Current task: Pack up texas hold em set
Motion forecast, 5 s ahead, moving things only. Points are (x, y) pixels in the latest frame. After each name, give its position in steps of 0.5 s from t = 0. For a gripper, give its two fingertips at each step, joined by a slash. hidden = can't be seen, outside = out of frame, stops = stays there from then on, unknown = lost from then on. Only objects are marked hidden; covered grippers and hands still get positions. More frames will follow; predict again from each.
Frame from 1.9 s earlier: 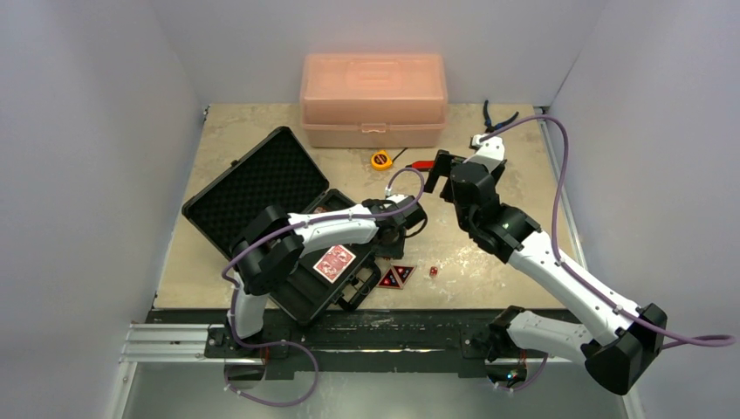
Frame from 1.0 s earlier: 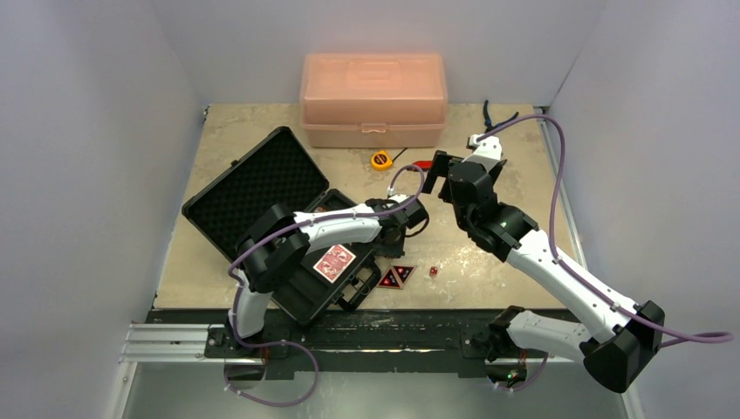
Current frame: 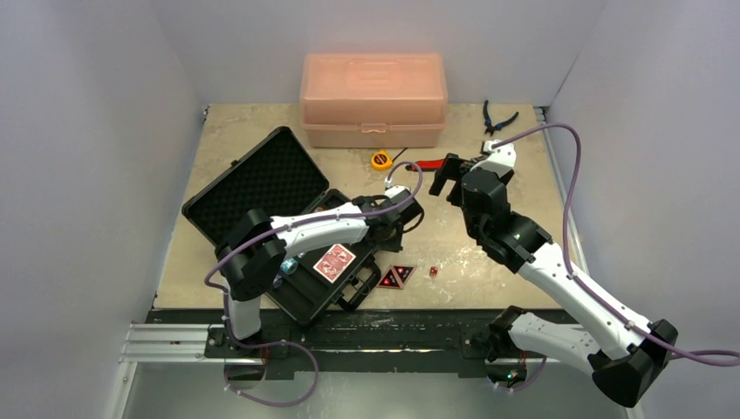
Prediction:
robot's left gripper: (390, 248)/(394, 248) (384, 249)/(388, 250) (364, 238)/(369, 238) (342, 240)/(346, 240) (327, 249)/(332, 249) (290, 275)/(295, 274) (281, 285)/(286, 284) (289, 283)/(293, 281) (321, 256)/(325, 255) (355, 241)/(360, 241) (360, 241)/(365, 241)

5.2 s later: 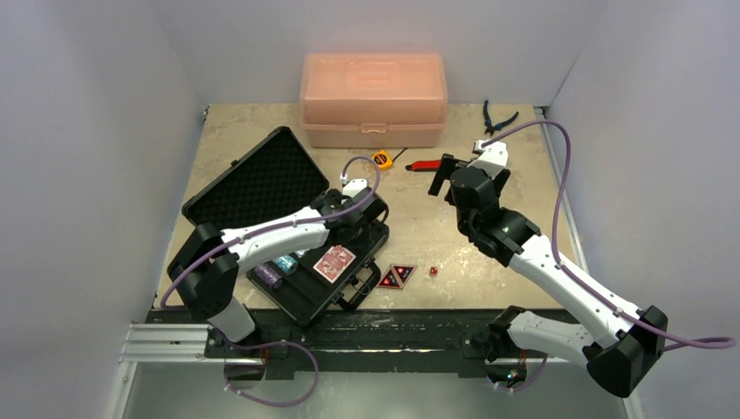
robot's left gripper: (359, 241)/(363, 241) (355, 240)/(369, 240) (345, 238)/(374, 237) (309, 230)/(340, 231) (274, 232)/(306, 237) (288, 241)/(318, 252) (288, 241)/(315, 252) (286, 241)/(312, 251) (285, 241)/(310, 251) (280, 240)/(313, 252) (277, 238)/(310, 249)
robot's right gripper: (439, 172)/(475, 181) (439, 172)/(475, 181) (439, 175)/(474, 184) (435, 180)/(470, 188) (424, 205)/(457, 211) (417, 241)/(447, 248) (421, 260)/(444, 266) (425, 268)/(439, 271) stops

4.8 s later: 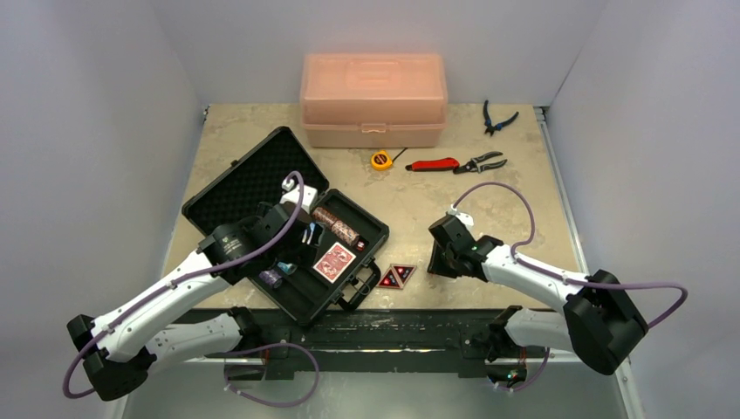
robot's right gripper: (428, 269)/(435, 271) (429, 269)/(434, 270) (428, 264)/(433, 265) (424, 250)/(429, 251) (409, 231)/(414, 231) (374, 232)/(379, 232) (361, 243)/(365, 242) (354, 245)/(359, 243) stops

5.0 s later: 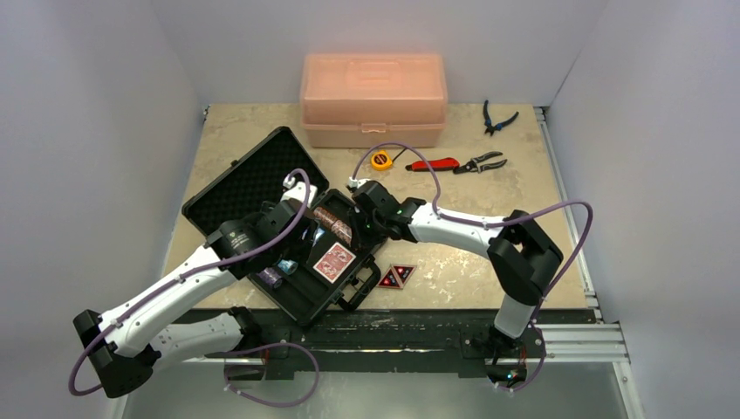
robot's left gripper: (278, 237)/(303, 246) (278, 237)/(303, 246) (278, 237)/(302, 245) (278, 237)/(302, 245) (277, 237)/(302, 245) (276, 237)/(302, 245) (287, 240)/(316, 251) (326, 253)/(353, 271) (357, 253)/(385, 273) (368, 260)/(393, 278) (382, 261)/(406, 282)
robot's right gripper: (354, 244)/(358, 243) (356, 243)/(360, 241) (356, 243)/(360, 241) (354, 242)/(365, 238) (363, 240)/(373, 235) (364, 234)/(378, 229) (380, 233)/(407, 226) (409, 201)/(441, 202) (418, 199)/(450, 202) stops

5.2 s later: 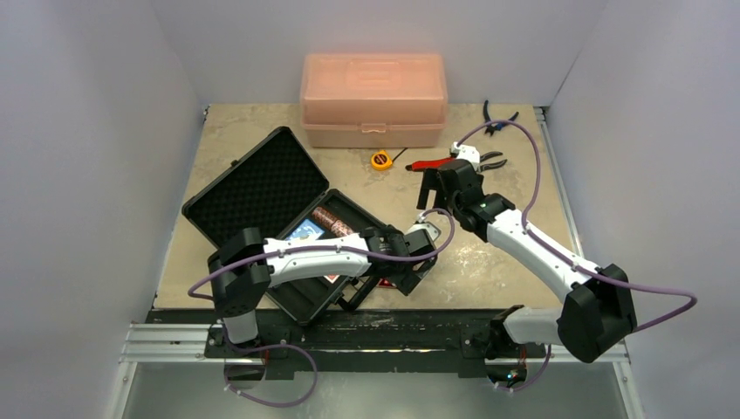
robot's left gripper: (383, 262)/(407, 283) (387, 268)/(410, 288) (388, 271)/(410, 289) (389, 274)/(409, 289) (389, 275)/(410, 289) (387, 276)/(408, 290) (387, 279)/(404, 290) (386, 282)/(403, 293) (384, 279)/(401, 290) (373, 267)/(392, 276) (339, 263)/(359, 265)
robot's right gripper: (422, 196)/(454, 201) (451, 184)/(481, 198) stops

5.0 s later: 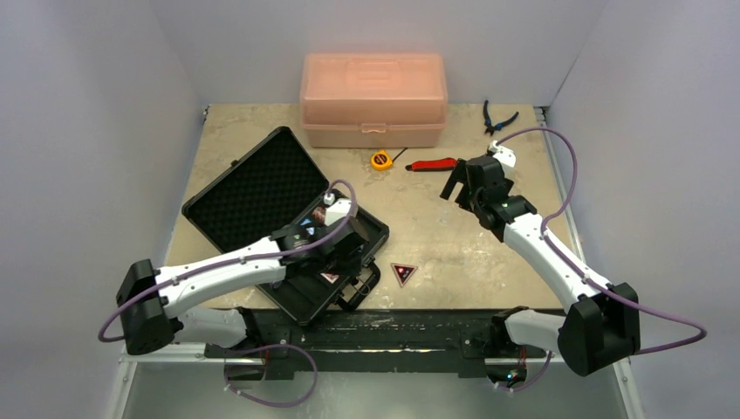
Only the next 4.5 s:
robot's left gripper: (338, 263)/(359, 265) (307, 272)/(327, 268) (290, 279)/(309, 270) (291, 289)/(309, 278) (290, 294)/(306, 281) (288, 296)/(304, 282) (283, 296)/(306, 275) (280, 290)/(300, 277) (296, 285)/(313, 278) (304, 289)/(323, 283)

